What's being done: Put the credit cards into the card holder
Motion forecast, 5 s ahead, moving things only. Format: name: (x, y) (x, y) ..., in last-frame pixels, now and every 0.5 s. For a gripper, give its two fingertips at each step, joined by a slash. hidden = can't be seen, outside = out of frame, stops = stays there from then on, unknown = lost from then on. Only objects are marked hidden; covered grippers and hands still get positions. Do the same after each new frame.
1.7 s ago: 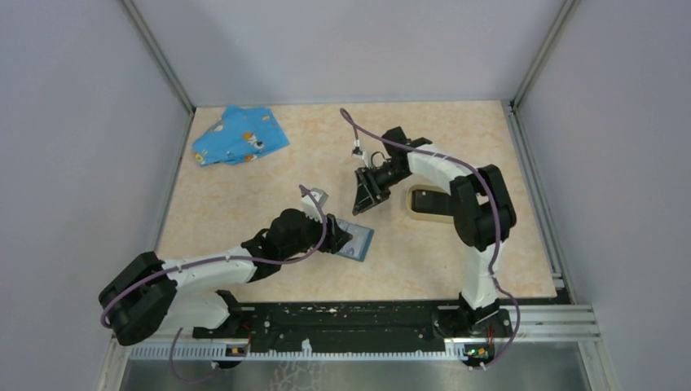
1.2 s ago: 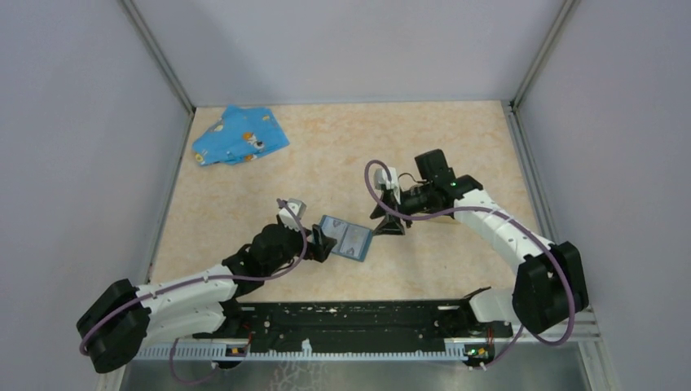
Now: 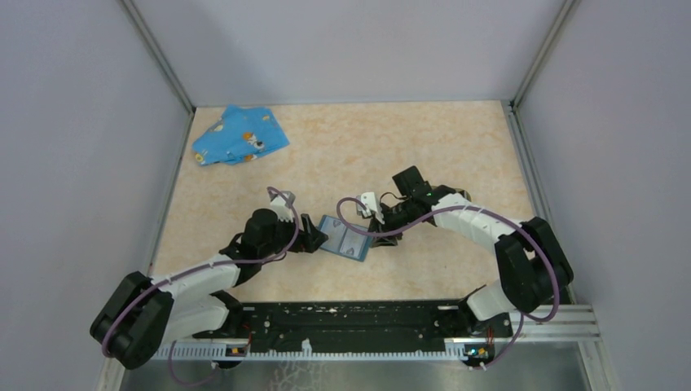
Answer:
blue card holder: (344, 239) (344, 239) (342, 239) (341, 239) (344, 239) (354, 241) (362, 242) stops
robot's left gripper: (306, 233)/(326, 235) (308, 230)/(327, 233) (319, 229)/(330, 231) (319, 230)/(331, 232) (321, 232)/(331, 234) (332, 235)/(339, 237) (340, 238)/(346, 239) (344, 238)/(344, 238) (340, 234)/(343, 234) (342, 241)/(348, 241) (344, 241)/(351, 240)
robot's right gripper: (369, 246)/(368, 234) (368, 244)/(367, 235) (368, 245)/(368, 237) (364, 246)/(365, 241) (354, 245)/(355, 242) (354, 239)/(354, 239) (358, 236)/(358, 236) (358, 234)/(363, 229) (356, 237)/(363, 231) (364, 234)/(365, 233) (366, 237)/(366, 236)

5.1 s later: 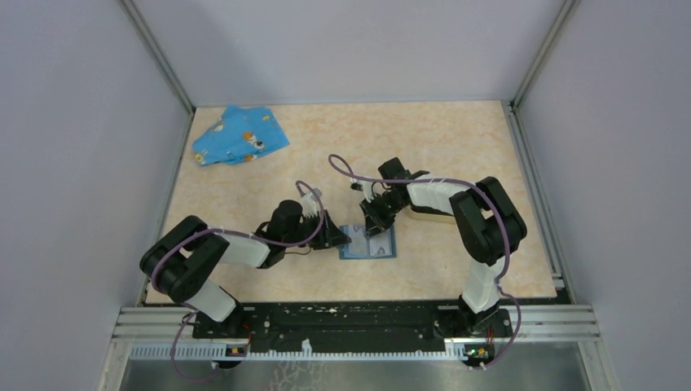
robot's left gripper: (344, 240)/(350, 239) (345, 234)/(351, 234) (348, 239)/(354, 239) (353, 240)/(358, 239) (370, 239)/(377, 239) (373, 231)/(381, 235) (338, 220)/(354, 232) (327, 237)/(342, 247) stops
robot's right gripper: (366, 237)/(366, 236) (366, 237)/(366, 237) (366, 237)/(366, 237) (365, 236)/(367, 235) (377, 216)/(380, 214) (400, 188)/(409, 178) (447, 182)/(461, 178) (458, 196)/(469, 196) (457, 203)/(467, 203) (454, 205)/(462, 206) (453, 206)/(462, 208)

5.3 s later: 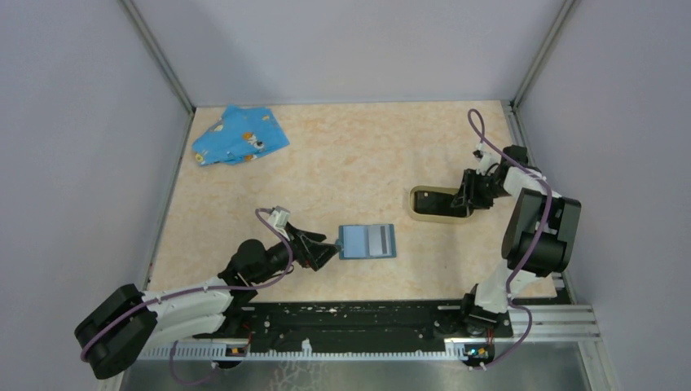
silver credit card: (468, 203) (468, 203) (469, 203) (469, 203) (470, 202) (475, 199) (467, 195) (423, 201) (386, 212) (377, 228) (373, 230)
robot's left gripper: (326, 236)/(339, 246) (327, 237)/(340, 247) (327, 238)/(340, 247) (327, 238)/(340, 247) (327, 237)/(340, 247) (327, 237)/(340, 247) (327, 238)/(340, 247) (332, 236)/(342, 246) (346, 225)/(353, 236) (365, 221)/(367, 225) (367, 230)/(367, 230)
robot's right gripper: (453, 206)/(462, 208) (452, 206)/(461, 208) (459, 205)/(464, 207) (462, 202)/(465, 204) (466, 204)/(467, 204) (472, 205)/(472, 205) (486, 192)/(486, 192) (435, 186)/(435, 186) (390, 215)/(390, 215) (379, 229)/(379, 229) (379, 233)/(379, 229)

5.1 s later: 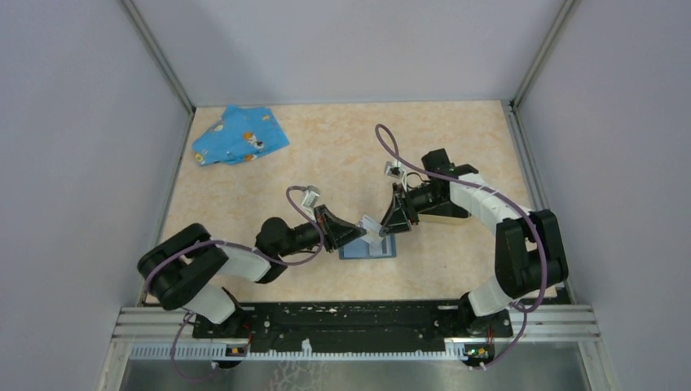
silver credit card: (373, 230) (363, 237) (354, 244) (353, 246) (355, 247) (355, 245) (358, 244) (363, 243) stops
robot's left gripper: (366, 230)/(366, 230) (357, 238)/(357, 238) (349, 240)/(349, 240) (349, 242)/(349, 242) (349, 240)/(349, 240) (349, 237)/(349, 237) (353, 235)/(353, 235) (353, 235)/(353, 235) (353, 237)/(353, 237) (357, 237)/(357, 237) (359, 238)/(359, 238)
robot's right gripper: (379, 233)/(379, 228) (390, 243)/(389, 216) (394, 249)/(391, 221) (396, 251)/(392, 223) (397, 252)/(393, 225) (398, 252)/(394, 226) (395, 253)/(392, 234) stops

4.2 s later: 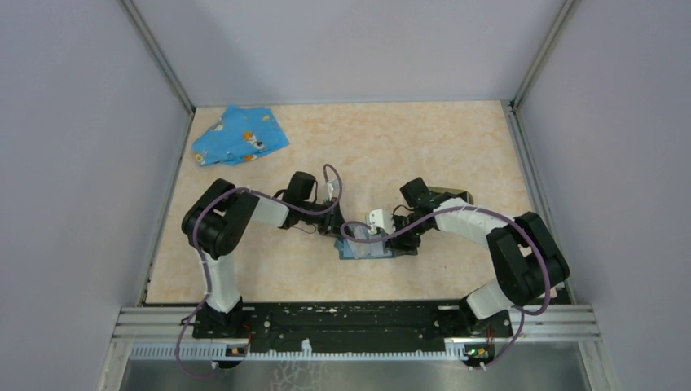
robot's left gripper: (354, 237)/(354, 237) (359, 238)/(359, 238) (360, 237)/(360, 237) (361, 237)/(361, 237) (362, 237)/(362, 237) (364, 237)/(364, 237) (369, 238)/(369, 237) stops
robot's right gripper: (396, 254)/(394, 239) (395, 253)/(394, 239) (395, 253)/(394, 239) (395, 253)/(393, 239) (394, 253)/(393, 239) (394, 253)/(393, 239) (394, 253)/(392, 237) (387, 250)/(382, 224) (355, 243)/(355, 242) (355, 239)/(355, 239) (364, 242)/(364, 242)

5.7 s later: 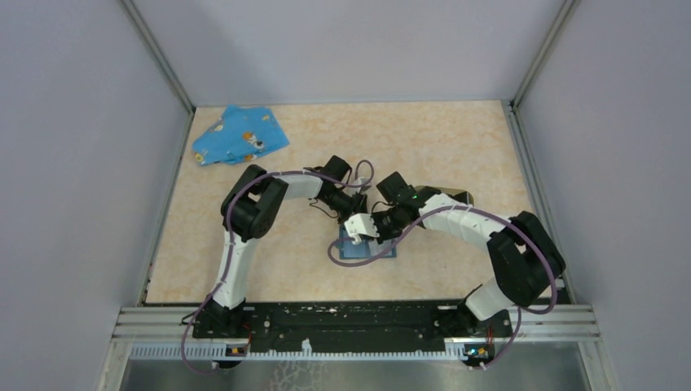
silver credit card: (379, 242) (379, 242) (379, 242) (379, 242) (379, 242) hidden hidden (384, 230) stops
robot's left gripper: (369, 238)/(373, 236) (369, 238)/(373, 235) (366, 235)/(371, 233) (366, 234)/(371, 232) (366, 233)/(371, 231) (364, 226)/(370, 224) (356, 218)/(362, 217) (350, 228)/(351, 227) (353, 233)/(355, 232) stops
robot's right gripper: (375, 237)/(375, 236) (358, 240)/(358, 240) (358, 239)/(358, 238) (357, 238)/(357, 238) (364, 238)/(364, 238) (371, 236)/(371, 236) (367, 236)/(367, 236) (360, 231)/(360, 231) (364, 230)/(364, 230) (367, 222)/(367, 222) (362, 234)/(363, 232)

